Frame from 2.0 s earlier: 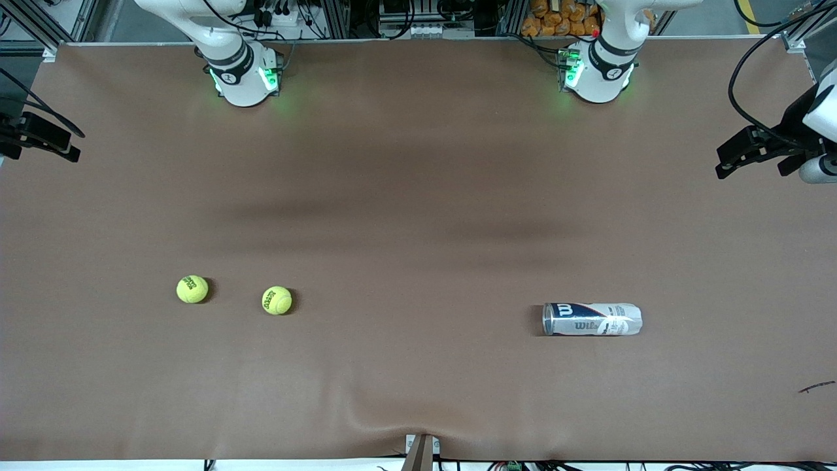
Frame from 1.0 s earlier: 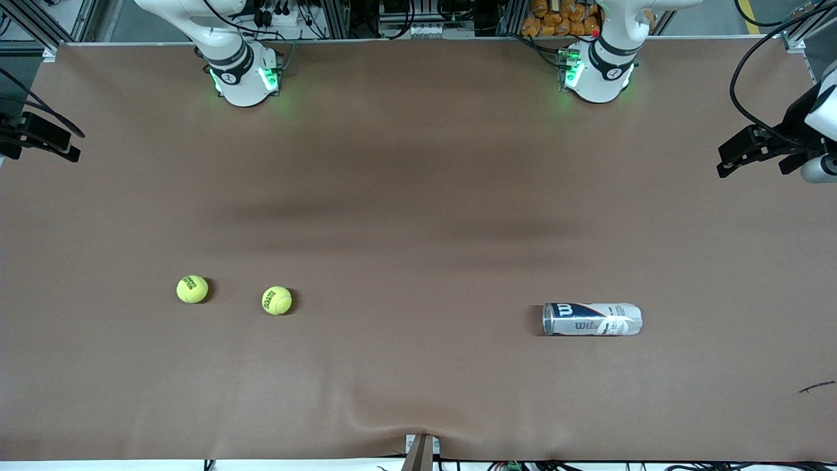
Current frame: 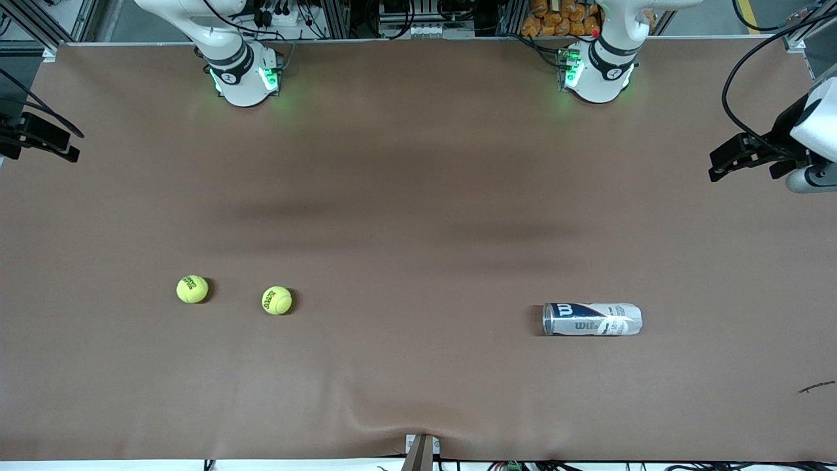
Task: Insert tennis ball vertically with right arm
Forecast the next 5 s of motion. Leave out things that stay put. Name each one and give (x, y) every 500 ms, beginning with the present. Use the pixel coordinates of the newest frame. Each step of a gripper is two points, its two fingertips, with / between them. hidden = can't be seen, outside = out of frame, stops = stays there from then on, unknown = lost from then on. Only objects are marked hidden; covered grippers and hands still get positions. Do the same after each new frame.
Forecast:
robot's left gripper: (713, 178)/(769, 174) (698, 192)/(752, 189) (680, 233)/(734, 240) (639, 267)/(688, 280) (618, 288)/(661, 313) (601, 301)/(631, 333) (591, 304)/(610, 339) (605, 307)/(617, 344) (611, 309)/(617, 346) (609, 305)/(614, 341) (603, 302)/(609, 338)

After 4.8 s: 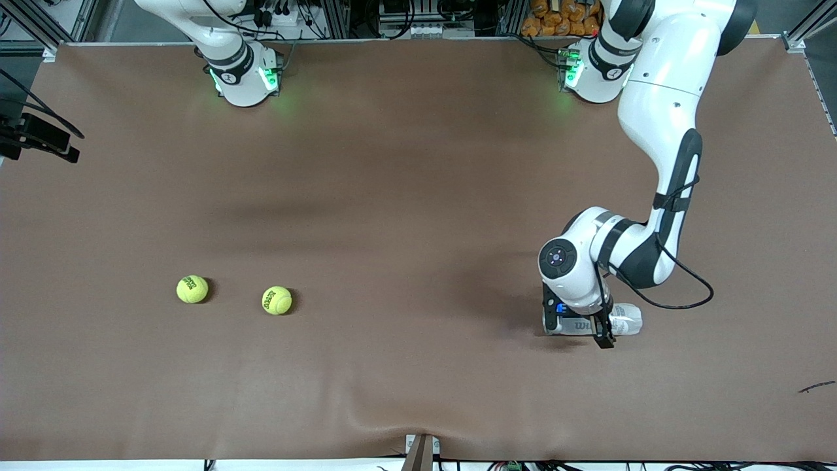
clear Wilson tennis ball can: (591, 319) (591, 319) (591, 319) (591, 318) (591, 317) (575, 318) (547, 320) (491, 310) (418, 292) (369, 277) (360, 266)
robot's left gripper: (606, 303)/(611, 339) (603, 300)/(609, 336) (602, 299)/(608, 334) (602, 298)/(609, 333) (607, 300)/(614, 334) (607, 304)/(613, 332) (582, 309)/(586, 337) (504, 310)/(512, 339) (427, 301)/(442, 329) (364, 276)/(382, 302) (351, 268)/(369, 292)
robot's right gripper: (21, 155)/(75, 157) (21, 155)/(75, 157) (21, 155)/(75, 158) (21, 155)/(75, 158) (21, 155)/(75, 158) (21, 155)/(76, 158) (22, 156)/(77, 159) (24, 159)/(78, 161) (38, 185)/(88, 188) (90, 227)/(135, 229) (102, 268)/(145, 269)

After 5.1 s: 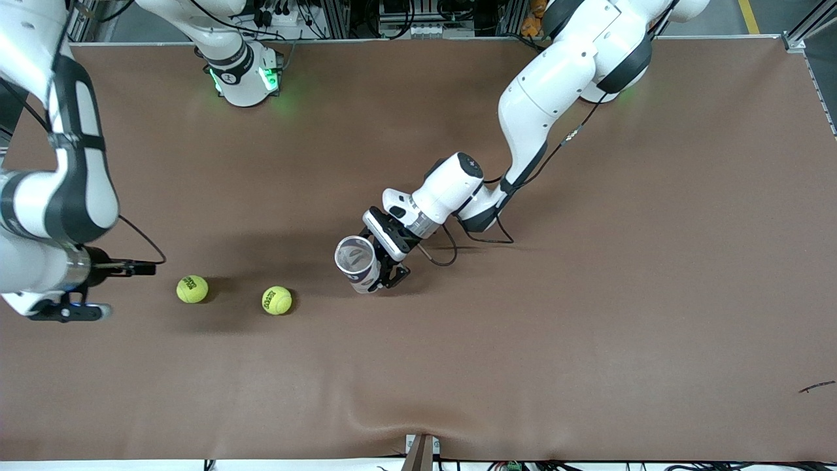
yellow tennis ball: (192, 289) (192, 289) (190, 289) (188, 289) (185, 289) (191, 289) (234, 275) (286, 257) (333, 243) (347, 251) (360, 260)
robot's right gripper: (111, 270)/(152, 271) (150, 291)/(187, 291) (164, 291)/(199, 292) (168, 285)/(202, 286) (175, 285)/(199, 286) (178, 290)/(202, 291) (218, 276)/(241, 281) (287, 248)/(310, 262) (328, 230)/(349, 248) (344, 234)/(364, 254) (330, 238)/(357, 266)

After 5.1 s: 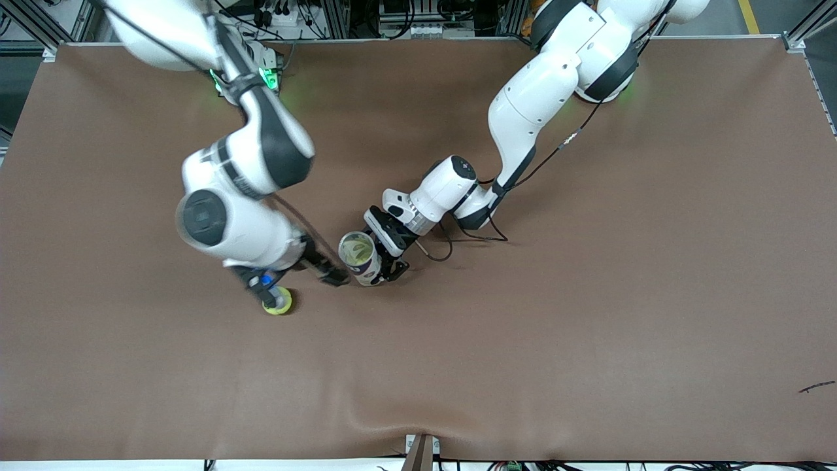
yellow tennis ball: (276, 301) (276, 301) (276, 301) (278, 301) (273, 294) (311, 257) (344, 243) (357, 248) (363, 254) stops
robot's right gripper: (313, 248)/(341, 274) (245, 287)/(280, 301) (263, 295)/(295, 306) (268, 295)/(291, 303) (262, 287)/(286, 296) (303, 240)/(325, 256) (340, 228)/(361, 246) (346, 242)/(366, 261) (341, 239)/(369, 266) (315, 252)/(345, 276) (245, 255)/(281, 272)

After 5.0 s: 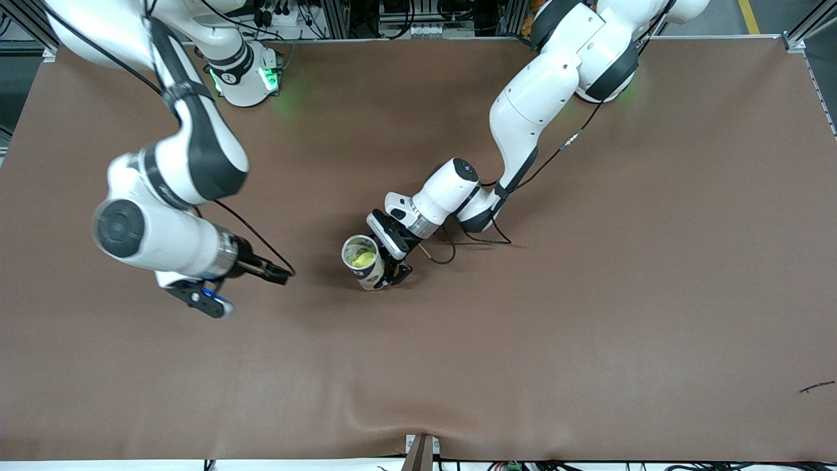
robot's left gripper: (358, 264)/(375, 287) (358, 264)/(375, 287) (358, 264)/(375, 287) (356, 258)/(376, 286) (358, 258)/(377, 285) (366, 255)/(385, 281) (380, 251)/(399, 277) (409, 256)/(430, 280) (436, 285)/(463, 308) (503, 331)/(538, 351) (596, 347)/(636, 361)
robot's right gripper: (249, 257)/(284, 274) (164, 223)/(205, 230) (65, 201)/(109, 203) (43, 162)/(92, 162) (24, 155)/(77, 154) (15, 156)/(70, 150) (18, 161)/(73, 155) (18, 162)/(72, 156) stops

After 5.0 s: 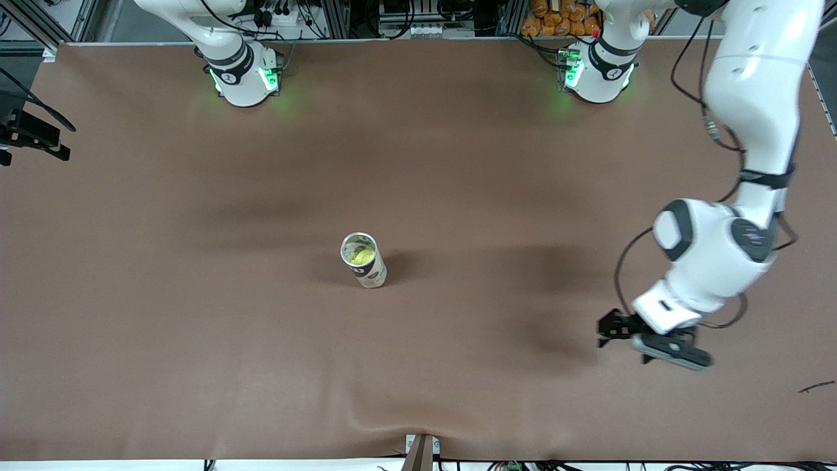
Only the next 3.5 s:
robot's left gripper: (603, 346)/(644, 361) (679, 327)/(727, 337) (722, 272)/(775, 276) (745, 236)/(802, 238) (727, 192)/(786, 191) (711, 151)/(769, 146) (718, 141)/(774, 136) (709, 142)/(765, 136)

